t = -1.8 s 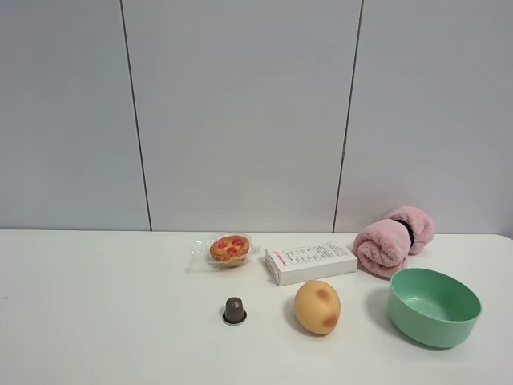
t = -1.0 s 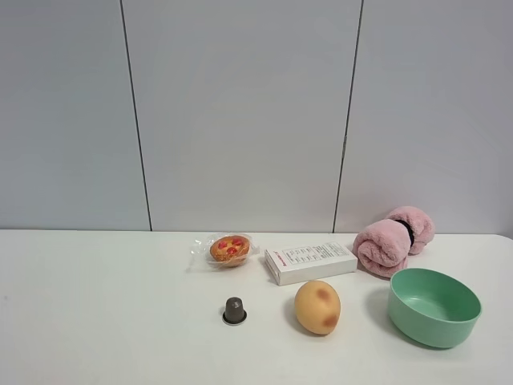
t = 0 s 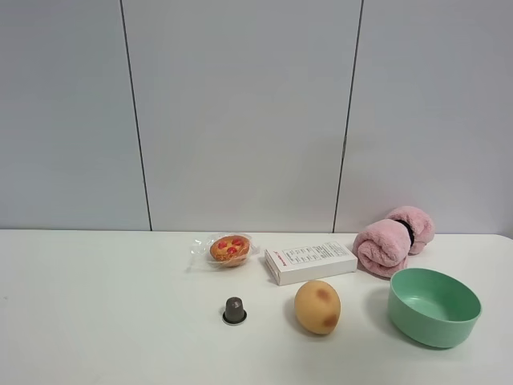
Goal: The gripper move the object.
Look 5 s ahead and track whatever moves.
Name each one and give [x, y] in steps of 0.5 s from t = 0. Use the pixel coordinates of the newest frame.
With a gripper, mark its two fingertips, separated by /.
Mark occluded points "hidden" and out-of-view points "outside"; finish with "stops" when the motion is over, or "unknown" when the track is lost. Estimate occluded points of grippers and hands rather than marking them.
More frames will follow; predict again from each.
black robot gripper: outside [350, 153]/[354, 150] [247, 222]/[275, 210] [210, 253]/[243, 241] [205, 275]/[236, 264] [210, 303]/[239, 292] [211, 322]/[240, 311] [212, 321]/[241, 313] [216, 322]/[244, 310] [221, 324]/[248, 308] [229, 312]/[244, 304]

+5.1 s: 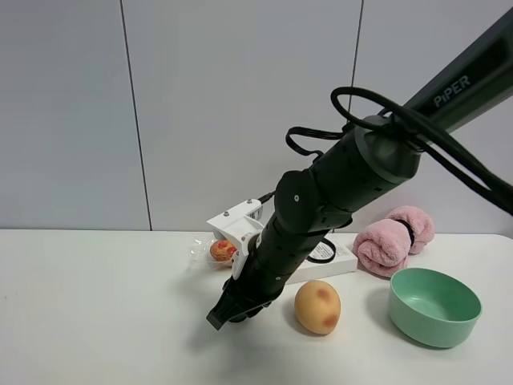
dark coffee capsule: [236, 310] [238, 293] [263, 215] [339, 216] [376, 232] [365, 254] [344, 275] [349, 281] [351, 283] [350, 286] [350, 290]
black robot gripper: [229, 310]/[244, 304] [232, 294]/[246, 288] [256, 216]/[270, 211] [331, 217]/[346, 213] [368, 234]/[384, 230] [358, 255]/[373, 251] [337, 276]/[352, 272] [342, 282]/[357, 278] [343, 284]/[359, 280] [340, 287]/[360, 279] outside

